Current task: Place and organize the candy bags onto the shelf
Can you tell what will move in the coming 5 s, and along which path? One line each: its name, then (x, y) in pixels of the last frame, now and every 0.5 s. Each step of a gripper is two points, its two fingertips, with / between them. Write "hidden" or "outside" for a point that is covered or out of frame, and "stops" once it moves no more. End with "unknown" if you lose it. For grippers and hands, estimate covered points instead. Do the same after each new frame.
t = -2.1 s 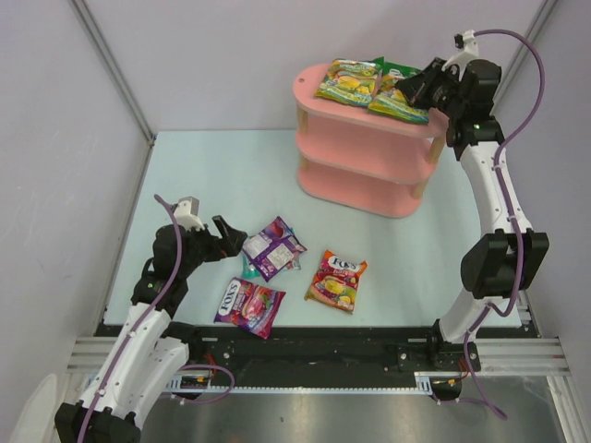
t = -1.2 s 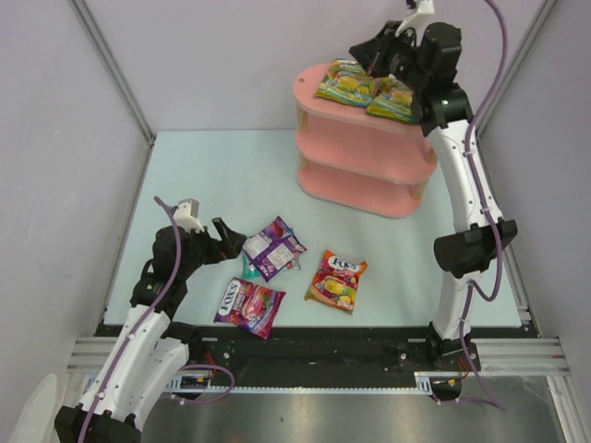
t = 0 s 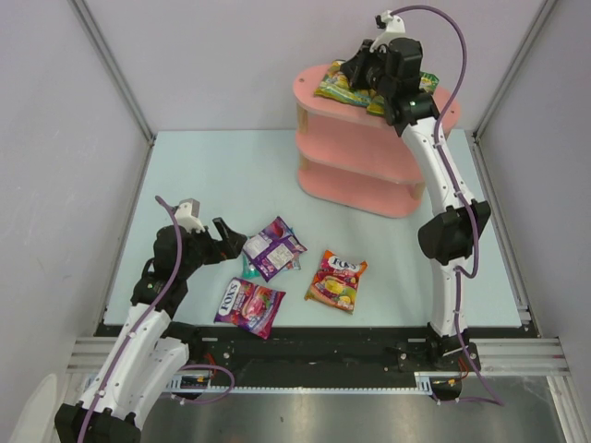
orange Fox's candy bag: (336, 281) (336, 281) (336, 281) (336, 281) (336, 281) (336, 281) (336, 281) (336, 281) (339, 272) (353, 238) (345, 204)
robot's right gripper: (342, 68)/(342, 68) (344, 69)/(344, 69) (347, 75)/(354, 72) (312, 267)/(327, 256) (334, 260)/(356, 258) (344, 275)/(371, 279) (346, 290)/(367, 298) (340, 288)/(358, 296) (349, 287)/(349, 287) (365, 243)/(366, 244) (353, 211)/(354, 211)

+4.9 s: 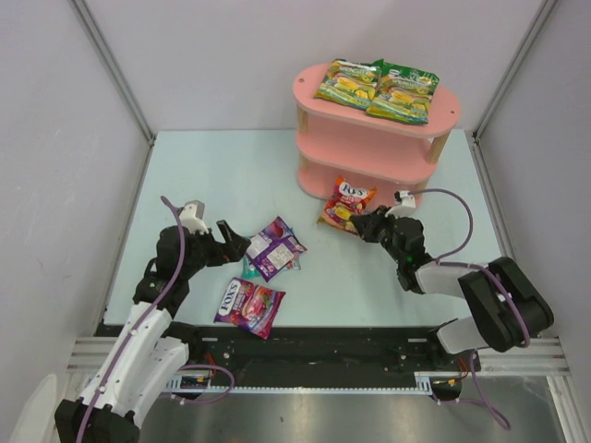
orange Fox's candy bag: (346, 207) (340, 189) (335, 182) stops
purple Fox's candy bag: (273, 248) (273, 248) (273, 248) (273, 248) (273, 248) (273, 248) (272, 248) (271, 246) (317, 227) (302, 262) (297, 282)
robot's right gripper: (354, 216)/(355, 216) (347, 195)/(349, 196) (345, 180)/(346, 180) (334, 175)/(355, 180) (299, 224)/(322, 219) (298, 250)/(322, 250) (290, 249)/(304, 253) (295, 243)/(295, 243) (318, 218)/(318, 218) (297, 268)/(300, 266) (283, 273)/(299, 256)

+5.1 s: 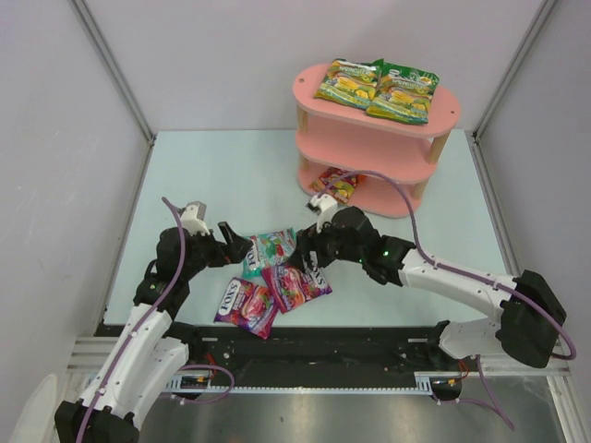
purple Fox's candy bag: (296, 284) (294, 283) (293, 281) (293, 280) (298, 273) (304, 271) (306, 271) (307, 272) (307, 272) (308, 271) (312, 268)
robot's left gripper: (226, 245)/(251, 242) (226, 245)/(251, 242) (226, 244)/(251, 242) (226, 244)/(251, 242) (243, 244)/(264, 245) (266, 263)/(284, 266) (271, 275)/(286, 277) (269, 280)/(284, 283) (272, 278)/(286, 281) (280, 283)/(289, 285) (287, 285)/(287, 285)
robot's right gripper: (289, 262)/(308, 248) (319, 274)/(344, 277) (301, 289)/(322, 299) (300, 283)/(316, 295) (320, 271)/(322, 272) (325, 265)/(335, 270) (313, 297)/(325, 303) (318, 289)/(328, 299) (315, 286)/(323, 294) (321, 290)/(322, 291) (324, 289)/(324, 289)

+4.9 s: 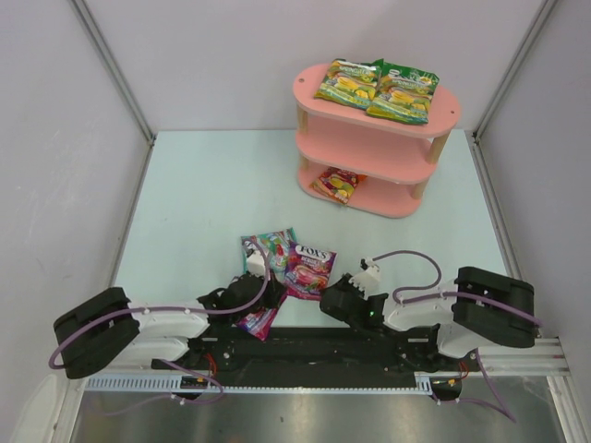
purple Fox's candy bag: (309, 271) (320, 258) (317, 255) (313, 258) (307, 269) (307, 269) (306, 268) (302, 268) (303, 272) (305, 272) (308, 272)
robot's left gripper: (287, 286)/(287, 286) (296, 268)/(296, 268) (304, 259)/(304, 259) (295, 272)/(295, 272) (290, 287)/(290, 287) (292, 287)/(292, 287) (293, 287)/(293, 287) (291, 288)/(291, 288) (297, 292)/(297, 292) (302, 292)/(302, 292) (297, 286)/(297, 286)
robot's right gripper: (323, 291)/(323, 291) (340, 274)/(340, 274) (362, 266)/(362, 266) (347, 263)/(364, 272) (321, 277)/(340, 285) (319, 284)/(335, 292) (323, 280)/(333, 286) (327, 282)/(327, 282) (324, 277)/(331, 280) (321, 279)/(321, 279) (335, 282)/(346, 288)

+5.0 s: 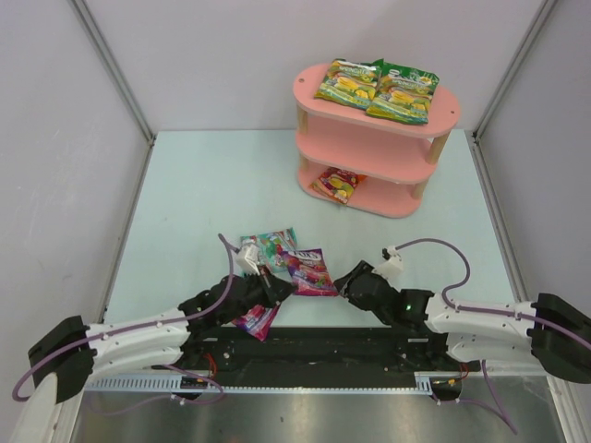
purple Fox's candy bag: (308, 272) (306, 272) (305, 272) (304, 272) (302, 272) (301, 271) (313, 255) (322, 228) (326, 199) (329, 173) (333, 151)
robot's left gripper: (296, 285)/(296, 285) (293, 285)/(293, 285) (294, 285)/(294, 285) (294, 284)/(294, 284) (292, 286)/(292, 286) (291, 289)/(291, 289) (296, 268)/(296, 268) (305, 242)/(305, 242) (308, 210)/(308, 210) (311, 179)/(311, 179) (317, 156)/(317, 156)
robot's right gripper: (336, 282)/(347, 289) (333, 282)/(343, 291) (325, 284)/(334, 295) (320, 282)/(328, 292) (323, 281)/(323, 281) (318, 279)/(318, 279) (326, 264)/(326, 264) (333, 236)/(333, 236) (338, 205)/(338, 205) (338, 176)/(338, 176) (342, 155)/(342, 155)

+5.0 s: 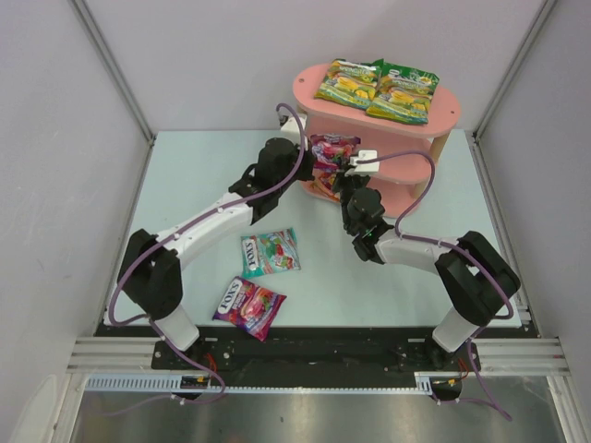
purple Fox's candy bag: (333, 152) (332, 141) stops
robot's left gripper: (316, 157)/(316, 157) (312, 148)/(312, 148) (312, 141)/(312, 141) (303, 146)/(321, 149) (288, 148)/(314, 152) (259, 205)/(285, 205) (237, 229)/(263, 225) (234, 233)/(260, 229) (231, 234)/(257, 229) stops
robot's right gripper: (342, 157)/(342, 157) (338, 149)/(338, 149) (338, 145)/(338, 145) (333, 144)/(352, 146) (336, 146)/(361, 149) (320, 194)/(349, 190) (292, 309)/(302, 292) (267, 297)/(279, 283) (269, 299)/(284, 288) (269, 303)/(275, 298) (282, 300)/(282, 300)

